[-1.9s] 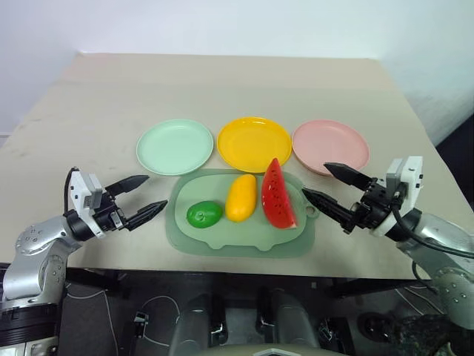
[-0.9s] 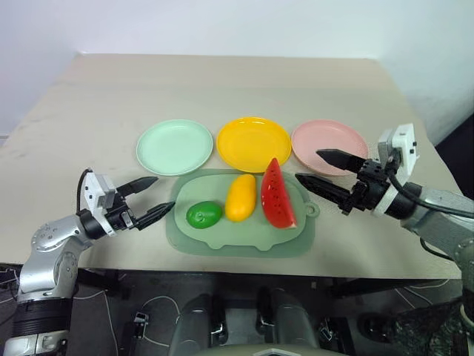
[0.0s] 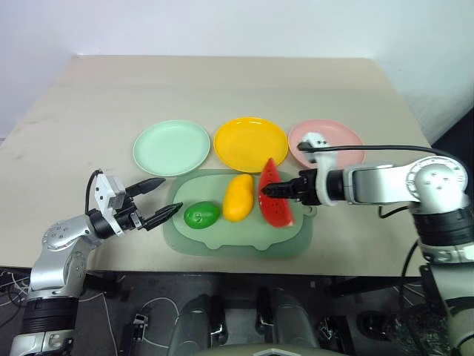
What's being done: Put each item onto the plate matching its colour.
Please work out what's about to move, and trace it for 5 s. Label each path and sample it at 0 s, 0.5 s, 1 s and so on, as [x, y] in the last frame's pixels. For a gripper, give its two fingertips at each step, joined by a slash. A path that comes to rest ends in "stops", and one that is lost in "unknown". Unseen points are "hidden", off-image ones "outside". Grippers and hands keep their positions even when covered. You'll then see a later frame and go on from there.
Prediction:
red watermelon slice: [275, 196] [279, 200] [295, 185] [317, 148] [329, 135] stops
yellow mango: [238, 198] [240, 197] [240, 197] [238, 197] [235, 198] [233, 198] [233, 198] [233, 198] [227, 200] [231, 197] [238, 167]
right gripper: [273, 187]/[261, 191] [271, 195]/[263, 200] [286, 182]/[278, 185] [311, 146]/[304, 148] [324, 135]/[317, 136] [331, 103]/[323, 104] [284, 131]/[275, 132] [250, 167]/[241, 170] [228, 190]/[218, 194] [227, 198]/[218, 205] [235, 171]/[226, 177]

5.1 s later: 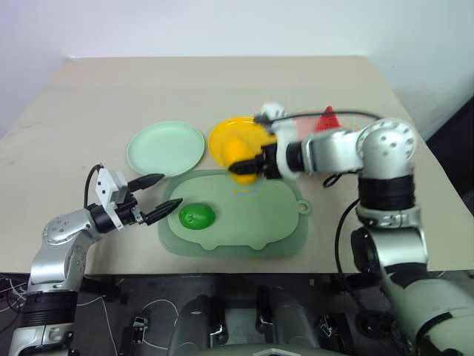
yellow mango: [240, 159] [248, 137] [238, 139] [240, 139] [245, 140] stops
green lime: [196, 217] [196, 217] [196, 217] [197, 216] [200, 215] [203, 214] [203, 214] [204, 215] [200, 200] [193, 172] [185, 153]
left gripper: [165, 175]/[183, 199] [161, 178]/[179, 202] [157, 183]/[176, 207] [154, 186]/[172, 211] [167, 180]/[183, 207] [187, 173]/[203, 201] [199, 177]/[208, 210] [209, 189]/[212, 220] [205, 186]/[209, 210] [193, 161]/[203, 180] [181, 147]/[196, 157]
right gripper: [236, 165]/[228, 169] [245, 143]/[237, 146] [238, 140]/[230, 142] [255, 116]/[246, 123] [278, 133]/[262, 156] [285, 161]/[268, 188] [288, 160]/[272, 189] [288, 161]/[271, 189] [291, 160]/[272, 188] [290, 159]/[271, 187] [288, 157]/[269, 184]

